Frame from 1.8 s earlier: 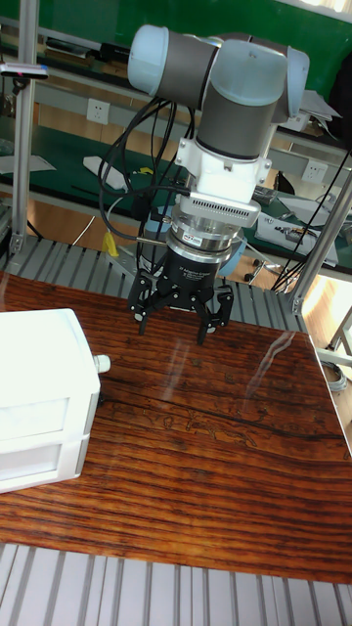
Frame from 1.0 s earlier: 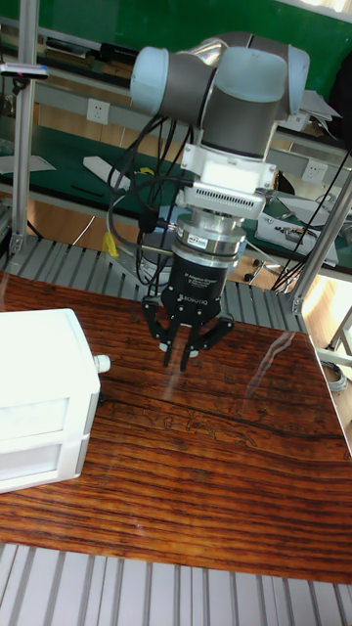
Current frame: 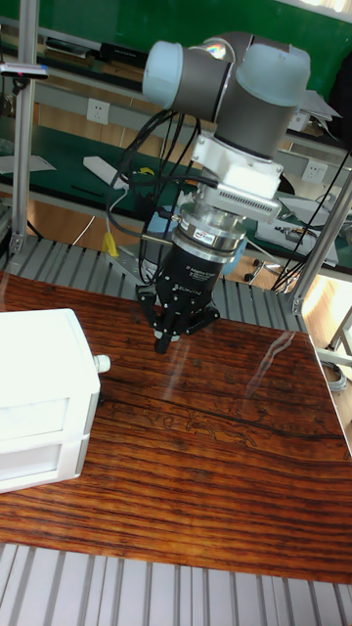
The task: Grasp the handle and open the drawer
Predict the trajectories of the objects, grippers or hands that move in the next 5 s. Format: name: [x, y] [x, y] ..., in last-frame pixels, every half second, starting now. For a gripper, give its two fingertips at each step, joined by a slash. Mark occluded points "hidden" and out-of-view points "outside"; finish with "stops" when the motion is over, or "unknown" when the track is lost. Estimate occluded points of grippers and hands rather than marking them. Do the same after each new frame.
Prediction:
black two-finger gripper: [157, 351]/[163, 353] [145, 348]/[149, 350] [133, 344]/[135, 347] [125, 335]/[130, 351] [115, 335]/[126, 355] [102, 344]/[115, 364] [95, 351]/[106, 370] [96, 355]/[106, 375] [97, 358]/[105, 377] [98, 360]/[105, 378] [99, 363]/[105, 377]

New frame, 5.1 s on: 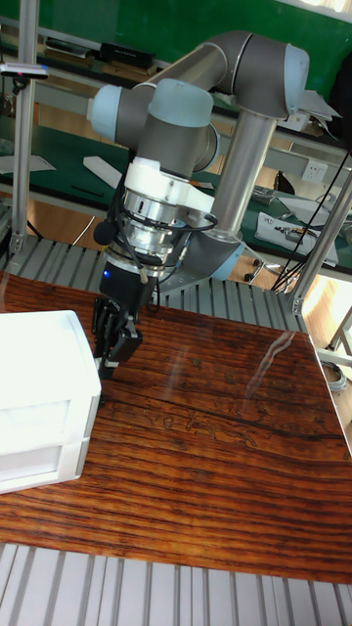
white plastic drawer with white knob: [44, 377] [45, 376] [46, 376] [47, 375] [48, 375] [50, 374] [51, 374] [54, 374] [57, 374] [61, 373] [65, 373]
black two-finger gripper: [100, 364]/[105, 377] [101, 363]/[106, 378] [102, 363]/[107, 378] [105, 362]/[110, 376] [108, 360]/[113, 374] [110, 360]/[115, 373] [112, 360]/[117, 373] [115, 359]/[120, 373] [118, 359]/[123, 372] [122, 359]/[127, 372] [127, 359]/[131, 372]

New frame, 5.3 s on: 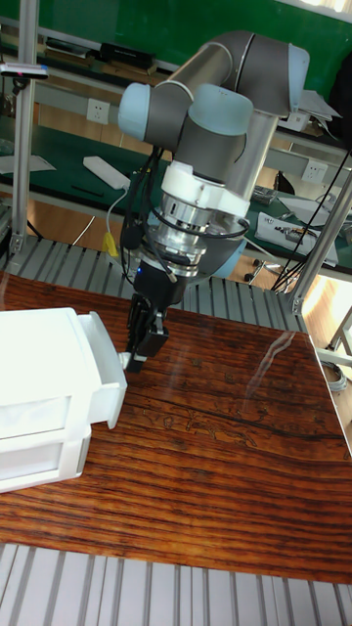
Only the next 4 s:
white plastic drawer with white knob: [67, 372] [74, 372] [79, 372] [85, 371] [90, 371] [94, 371] [99, 372] stops
black two-finger gripper: [129, 359]/[133, 372] [136, 358]/[140, 371] [141, 358]/[145, 371] [148, 358]/[151, 371] [154, 358]/[156, 371] [160, 360]/[162, 372] [165, 362]/[168, 373] [173, 361]/[175, 371] [187, 358]/[187, 365]

